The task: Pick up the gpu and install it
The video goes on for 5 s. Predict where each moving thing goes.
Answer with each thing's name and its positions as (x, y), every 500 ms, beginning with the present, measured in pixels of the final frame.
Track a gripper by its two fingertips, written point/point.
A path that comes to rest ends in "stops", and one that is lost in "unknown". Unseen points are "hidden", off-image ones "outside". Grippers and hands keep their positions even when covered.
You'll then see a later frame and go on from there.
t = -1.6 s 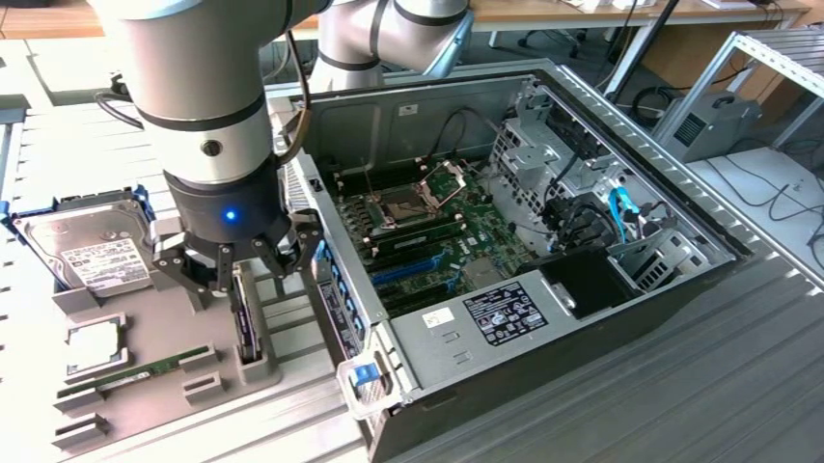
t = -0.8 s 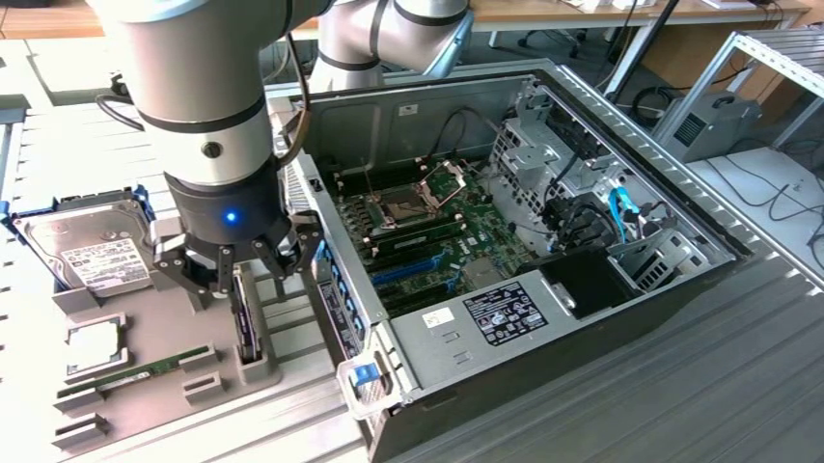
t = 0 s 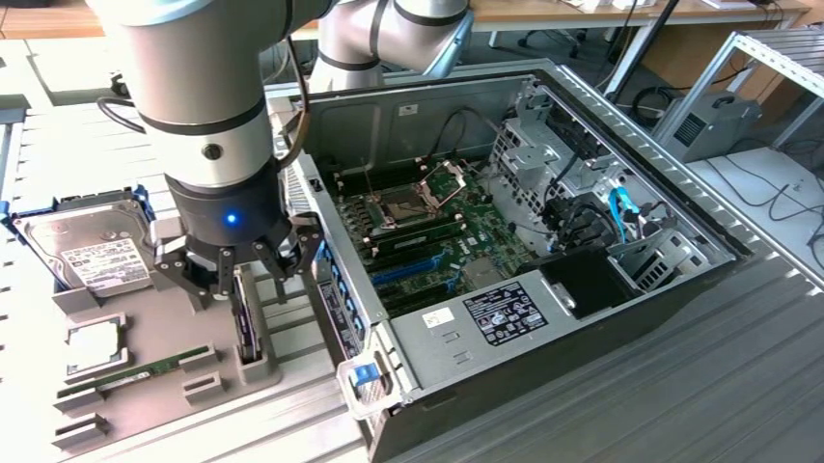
gripper: (281, 298)/(241, 308) (281, 299)/(242, 309) (281, 300)/(242, 310) (281, 301)/(242, 310) (278, 303)/(239, 312) (270, 304)/(231, 314) (268, 304)/(228, 314) (267, 305)/(228, 315) (264, 297)/(225, 306) stops

